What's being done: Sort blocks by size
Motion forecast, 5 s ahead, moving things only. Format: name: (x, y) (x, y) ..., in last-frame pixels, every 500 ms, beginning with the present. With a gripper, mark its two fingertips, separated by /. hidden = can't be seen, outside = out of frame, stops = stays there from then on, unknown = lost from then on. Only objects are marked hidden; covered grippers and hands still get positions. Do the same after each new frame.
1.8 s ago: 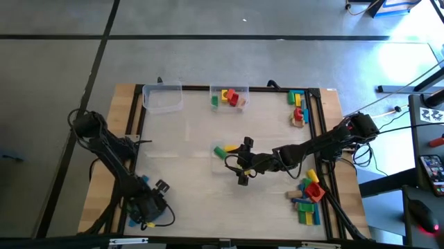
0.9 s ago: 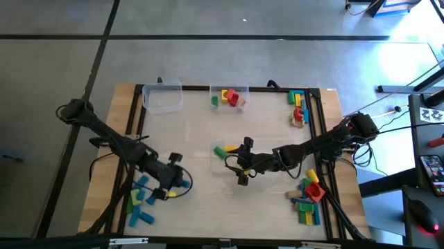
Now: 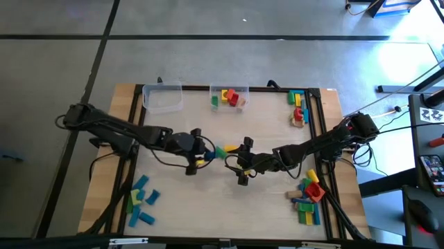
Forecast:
blue cylinder block: (210, 156) (218, 154) (220, 163) (218, 166) stops
robot's left gripper: (211, 153)/(210, 159) (218, 152)/(217, 159) (217, 152)/(217, 159) (215, 154)/(213, 165) (196, 172)/(191, 183) (182, 187)/(176, 197) (162, 194)/(157, 205) (150, 204)/(147, 216) (149, 211)/(146, 222) (150, 211)/(147, 220) (154, 210)/(152, 216)

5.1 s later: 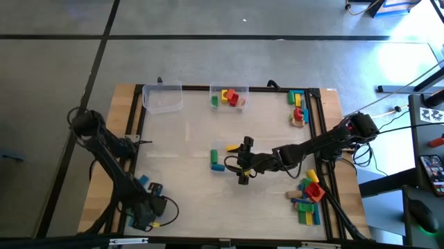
blue cylinder block: hidden (167, 198) (187, 176) (207, 159) (218, 150) (233, 159) (235, 160) stops
robot's left gripper: (157, 209)/(154, 215) (168, 196)/(166, 201) (189, 172)/(188, 178) (211, 151)/(211, 157) (222, 147)/(222, 152) (222, 146)/(222, 154) (217, 150)/(217, 159) (208, 156)/(208, 165) stops
robot's right gripper: (226, 165)/(228, 152) (226, 165)/(228, 152) (226, 165)/(228, 152) (226, 164)/(228, 151) (235, 156)/(238, 143) (247, 154)/(250, 142) (251, 145)/(257, 134) (267, 124)/(277, 118) (280, 117)/(291, 115) (286, 121)/(296, 121) (285, 121)/(295, 121)

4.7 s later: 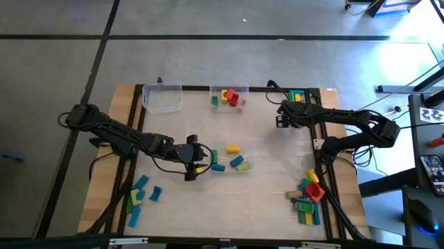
plain wooden block: hidden hidden hidden hidden hidden hidden (248, 100) (242, 95) (235, 102) (230, 101) (230, 101)
robot's right gripper: (287, 122)/(298, 121) (286, 122)/(296, 121) (289, 122)/(292, 121) (288, 122)/(290, 122) (273, 117)/(275, 116) (257, 104)/(259, 104) (247, 97)/(249, 97) (240, 93)/(242, 92) (238, 94)/(242, 92) (242, 96)/(247, 92) (268, 100)/(275, 97)

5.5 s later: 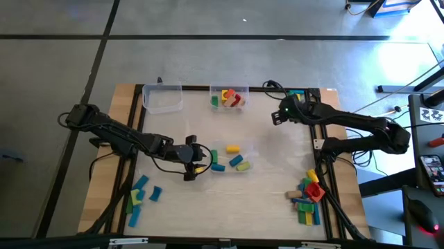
light green block: hidden hidden hidden hidden hidden hidden hidden hidden (255, 97) (248, 96) (243, 98)
robot's right gripper: (280, 112)/(288, 110) (283, 117)/(291, 115) (287, 117)/(295, 115) (285, 118)/(293, 116) (289, 117)/(290, 117) (285, 120)/(287, 119) (277, 118)/(279, 118) (261, 108)/(263, 108) (251, 97)/(253, 97) (240, 97)/(242, 96) (240, 96)/(241, 95)

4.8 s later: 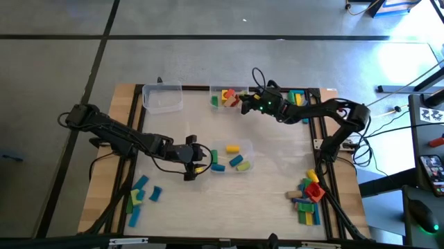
robot's left gripper: (206, 156)/(206, 165) (206, 156)/(206, 165) (205, 159)/(205, 167) (198, 160)/(197, 169) (187, 169)/(184, 177) (166, 181)/(163, 189) (160, 183)/(158, 191) stops
robot's right gripper: (240, 96)/(241, 95) (239, 96)/(242, 94) (236, 99)/(242, 95) (234, 116)/(238, 108) (230, 148)/(233, 137) (231, 156)/(233, 145) stops

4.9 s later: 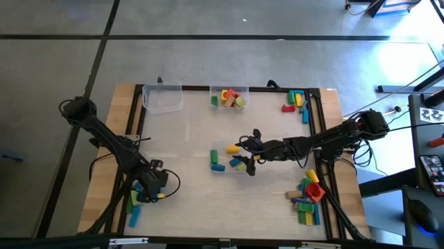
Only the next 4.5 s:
blue arch block: (157, 194) (159, 193) (173, 181) (188, 167) (206, 138) (212, 112) (216, 102) (219, 96) (220, 103) (220, 103)
robot's left gripper: (160, 184)/(158, 190) (160, 187)/(159, 189) (172, 185)/(171, 187) (192, 159)/(192, 161) (206, 131)/(207, 133) (211, 102)/(212, 104) (217, 88)/(218, 89) (214, 87)/(215, 89) (214, 88)/(217, 93) (208, 104)/(209, 110)

